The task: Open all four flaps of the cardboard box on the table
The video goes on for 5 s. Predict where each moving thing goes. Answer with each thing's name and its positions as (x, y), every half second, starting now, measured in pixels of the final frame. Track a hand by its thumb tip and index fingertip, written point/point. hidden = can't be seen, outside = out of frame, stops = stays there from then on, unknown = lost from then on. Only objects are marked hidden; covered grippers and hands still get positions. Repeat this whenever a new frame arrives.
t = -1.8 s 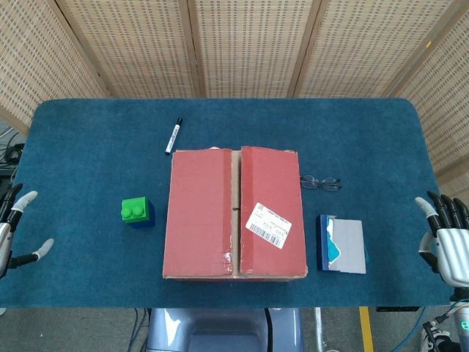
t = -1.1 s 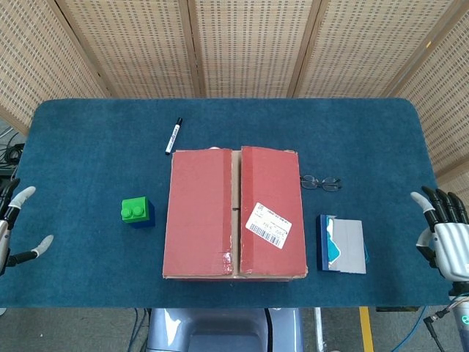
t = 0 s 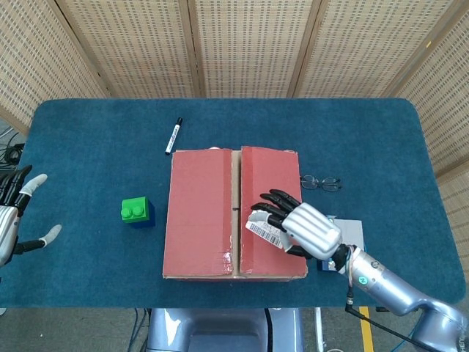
red cardboard box: (235, 214) (235, 214) (236, 214) (237, 214) (241, 214) (246, 215) stops
left hand: (60, 226)/(46, 175) (58, 224)/(43, 173) (57, 222)/(42, 172) (58, 223)/(44, 173) (59, 223)/(45, 172) (63, 223)/(50, 172) (65, 222)/(51, 172) (68, 223)/(55, 172) (81, 224)/(73, 170) (113, 221)/(120, 164) (162, 203)/(188, 175)
right hand: (284, 234)/(249, 219) (263, 235)/(232, 223) (261, 231)/(236, 224) (265, 226)/(243, 223) (278, 222)/(256, 218) (293, 211)/(275, 206) (325, 201)/(304, 194) (356, 196)/(334, 187) (376, 195)/(354, 178) (380, 202)/(361, 171) (393, 211)/(377, 179)

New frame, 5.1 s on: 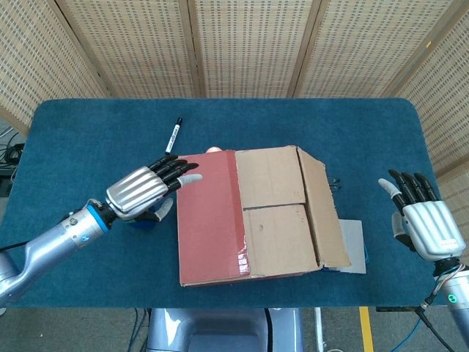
left hand: (171, 199)/(202, 177) (216, 210)/(241, 207) (240, 215)/(257, 214) (241, 216)/(252, 218) (238, 217)/(245, 216) (230, 211)/(238, 210) (211, 202)/(221, 204) (181, 201)/(193, 203) (138, 199)/(154, 199) (119, 197)/(127, 197) (147, 209)/(156, 157)
right hand: (395, 213)/(380, 180) (407, 217)/(392, 183) (415, 218)/(402, 183) (419, 218)/(405, 183) (422, 218)/(408, 183) (422, 217)/(408, 181) (416, 215)/(401, 180) (405, 213)/(390, 179) (396, 212)/(380, 178) (394, 214)/(378, 181) (394, 219)/(377, 187)

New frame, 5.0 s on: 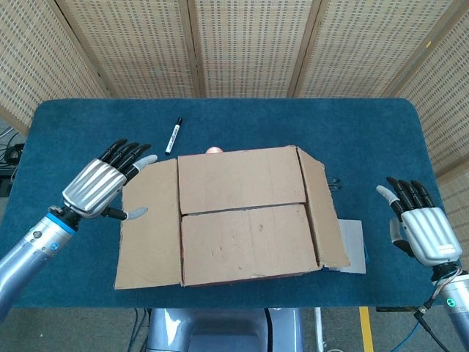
left hand: (147, 209)/(156, 157) (172, 210)/(180, 160) (187, 215)/(194, 166) (194, 216)/(201, 167) (195, 211)/(199, 159) (190, 191)/(191, 134) (183, 161)/(181, 103) (183, 140)/(178, 84) (181, 132)/(174, 80) (183, 145)/(178, 99) (185, 175)/(183, 150)
right hand: (394, 219)/(377, 187) (395, 219)/(379, 187) (400, 219)/(385, 186) (406, 220)/(391, 186) (410, 220)/(396, 186) (412, 219)/(398, 185) (415, 219)/(402, 184) (419, 219)/(405, 184) (419, 220)/(406, 185) (417, 221)/(403, 186) (414, 221)/(401, 186)

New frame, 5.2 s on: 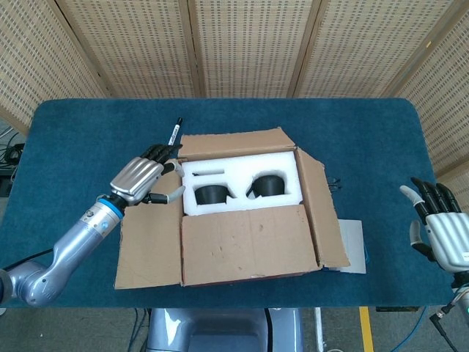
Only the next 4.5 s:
left hand: (184, 188)/(183, 175) (196, 213)/(195, 200) (205, 223)/(204, 210) (210, 230)/(209, 213) (207, 230)/(209, 215) (207, 249)/(216, 232) (212, 294)/(225, 275) (211, 310)/(224, 290) (200, 288)/(210, 265) (146, 241)/(150, 209)
right hand: (414, 221)/(401, 187) (419, 224)/(406, 188) (422, 224)/(410, 189) (424, 223)/(412, 188) (423, 221)/(409, 187) (419, 222)/(406, 186) (420, 222)/(407, 187) (420, 222)/(407, 186) (419, 223)/(407, 188) (424, 223)/(413, 188)

